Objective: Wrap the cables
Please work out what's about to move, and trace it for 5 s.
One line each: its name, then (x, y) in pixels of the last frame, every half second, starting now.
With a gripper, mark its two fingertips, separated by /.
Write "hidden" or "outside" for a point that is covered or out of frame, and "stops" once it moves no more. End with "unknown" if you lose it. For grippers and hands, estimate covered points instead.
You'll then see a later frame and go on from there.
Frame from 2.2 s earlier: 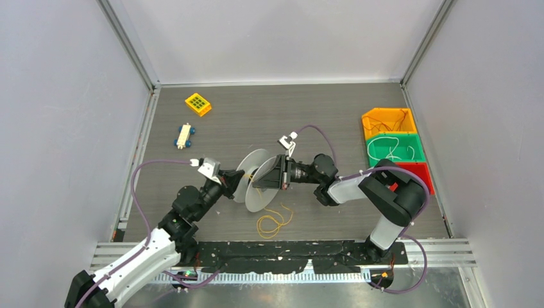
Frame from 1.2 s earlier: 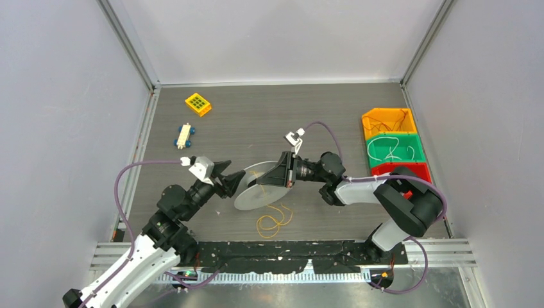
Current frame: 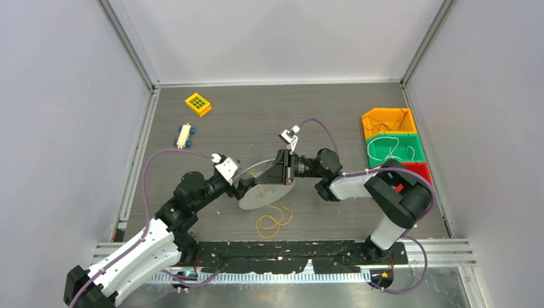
white cable spool: (265, 184) (265, 184) (263, 184) (261, 184) (252, 179) (239, 170) (235, 165) (233, 161) (215, 155) (192, 153) (192, 156)
thin yellow cable: (271, 214) (271, 214) (271, 214) (271, 214) (267, 207) (260, 196) (251, 188) (245, 182) (242, 167) (245, 157) (245, 158)
robot's left gripper: (241, 162)/(255, 177) (249, 165)/(258, 178) (252, 166)/(260, 179) (253, 169)/(256, 173) (252, 169)/(252, 169) (229, 156)/(230, 156) (220, 152)/(220, 152) (212, 144)/(213, 144) (201, 141)/(202, 141) (171, 142)/(172, 141) (182, 144)/(182, 144)
robot's right gripper: (255, 180)/(255, 180) (257, 179)/(257, 179) (258, 178)/(258, 178) (258, 178)/(258, 178) (262, 175)/(261, 174) (272, 174)/(280, 162) (258, 198)/(268, 185) (250, 197)/(259, 182) (260, 188)/(261, 187) (290, 165)/(291, 165) (290, 167)/(295, 166)

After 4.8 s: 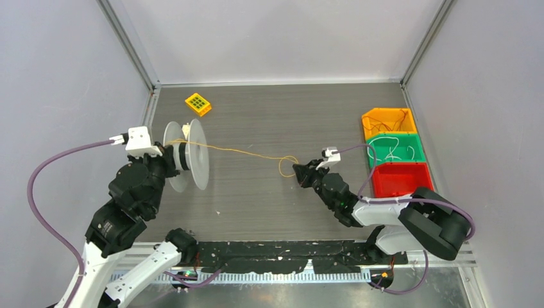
white cable spool: (186, 155) (199, 158) (213, 162) (219, 161) (219, 157) (219, 153) (220, 162) (220, 171) (220, 175) (220, 156) (214, 153)
thin yellow cable: (246, 154) (243, 162) (239, 171) (237, 176) (237, 178) (236, 180) (239, 173) (242, 165) (243, 158) (238, 163) (225, 169)
robot's left gripper: (170, 144)/(171, 144) (199, 148)/(200, 148) (207, 151)/(208, 151) (198, 142)/(199, 142) (196, 140)/(197, 140) (198, 139)/(198, 139) (192, 139)/(193, 139) (209, 166)/(210, 166) (205, 156)/(206, 156) (200, 140)/(201, 140) (195, 133)/(196, 133)
robot's right gripper: (295, 165)/(296, 165) (275, 166)/(287, 157) (247, 196)/(253, 176) (236, 195)/(243, 178) (224, 203)/(227, 184) (228, 217)/(226, 197) (241, 197)/(241, 196) (280, 136)/(280, 136) (272, 169)/(272, 168) (251, 196)/(251, 195) (233, 212)/(233, 211)

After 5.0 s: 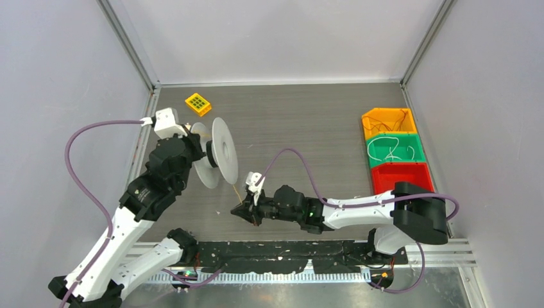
white cable spool: (213, 153) (216, 159) (213, 156) (214, 154) (214, 151) (212, 150) (209, 148) (206, 146) (217, 171) (218, 180) (222, 180)
thin yellow cable: (224, 169) (223, 174) (220, 189) (224, 178) (224, 178) (225, 178) (232, 178) (235, 176) (239, 163) (245, 130) (255, 119)
robot's left gripper: (196, 134)/(196, 134) (198, 141)/(198, 140) (193, 139)/(193, 139) (193, 139)/(193, 138) (191, 135)/(192, 135) (190, 135)/(191, 134) (182, 129)/(183, 129) (184, 125)/(185, 125) (211, 150)/(211, 150) (210, 156)/(211, 156) (215, 155)/(216, 155)
robot's right gripper: (232, 212)/(232, 211) (228, 215)/(229, 213) (227, 233)/(227, 230) (235, 220)/(241, 211) (228, 216)/(237, 202) (223, 204)/(225, 200) (253, 216)/(254, 215) (270, 189)/(270, 189) (253, 116)/(254, 115) (265, 57)/(266, 57) (279, 42)/(280, 41)

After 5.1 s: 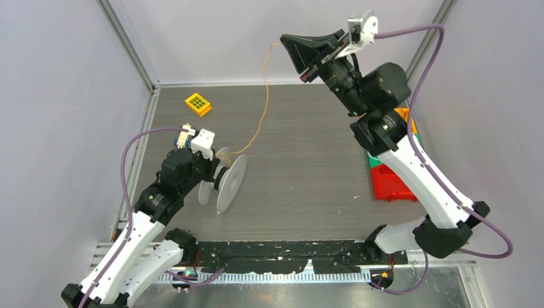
white cable spool: (223, 180) (216, 171) (205, 151) (206, 139) (207, 140) (213, 143) (227, 154) (237, 163) (238, 164) (236, 159) (231, 144)
thin yellow cable: (258, 117) (258, 123) (253, 132) (250, 150) (250, 165) (247, 165) (241, 163) (235, 158) (245, 153) (249, 150) (237, 151)
robot's left gripper: (218, 159)/(219, 159) (208, 157)/(209, 157) (183, 142)/(184, 141) (177, 134)/(178, 134) (181, 139)/(181, 138) (182, 137)/(182, 136) (212, 140)/(213, 140) (227, 148)/(227, 148) (234, 159)/(235, 159) (214, 141)/(214, 140) (206, 134)/(207, 134)
robot's right gripper: (283, 36)/(284, 35) (312, 86)/(312, 86) (313, 137)/(313, 137) (289, 181)/(289, 180) (286, 201)/(286, 200) (295, 198)/(295, 197) (257, 175)/(257, 174) (233, 128)/(233, 127) (276, 101)/(277, 101) (293, 142)/(294, 141) (267, 173)/(267, 172)

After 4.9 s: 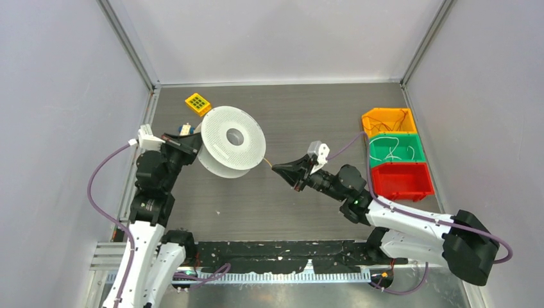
white cable spool: (230, 142) (235, 151) (231, 154) (232, 158) (235, 162) (236, 158) (237, 152) (239, 148) (232, 146) (238, 144) (248, 140)
thin yellow cable: (237, 149) (236, 156) (231, 157) (232, 159) (235, 162) (236, 158) (236, 154) (239, 151) (232, 147) hidden hidden
robot's left gripper: (202, 133)/(202, 132) (213, 140)/(213, 140) (209, 141)/(209, 141) (215, 139)/(215, 139) (228, 143)/(228, 143) (230, 140)/(230, 140) (220, 142)/(220, 142) (216, 144)/(217, 143) (211, 144)/(212, 144) (213, 148)/(213, 147) (227, 144)/(227, 144)
robot's right gripper: (273, 167)/(273, 166) (249, 175)/(250, 174) (249, 177)/(250, 176) (242, 175)/(242, 175) (238, 176)/(238, 175) (239, 171)/(239, 170) (254, 177)/(254, 177) (261, 167)/(261, 167) (256, 158)/(256, 158) (256, 161)/(256, 161) (263, 163)/(263, 162)

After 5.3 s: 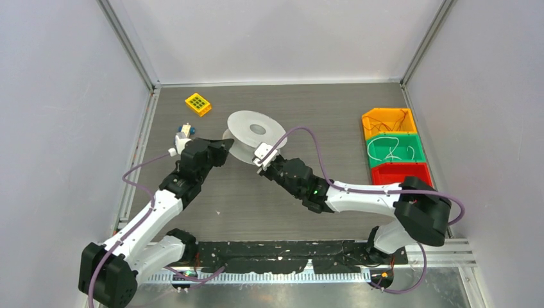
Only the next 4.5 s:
white cable spool: (254, 138) (256, 137) (258, 138) (271, 144) (275, 148) (274, 150) (271, 150) (269, 151) stops
robot's left gripper: (231, 140)/(231, 140) (235, 140)/(235, 139) (238, 144)/(238, 143) (250, 146)/(250, 145) (256, 155)/(256, 154) (256, 157)/(256, 155) (256, 159)/(255, 155) (254, 167)/(254, 159) (250, 177)/(250, 167) (240, 177)/(241, 168)
robot's right gripper: (257, 155)/(257, 154) (254, 142)/(254, 142) (255, 146)/(256, 145) (267, 153)/(269, 152) (269, 160)/(271, 159) (270, 163)/(271, 162) (270, 166)/(271, 165) (269, 167)/(271, 166) (271, 172)/(272, 170) (269, 173)/(271, 171)

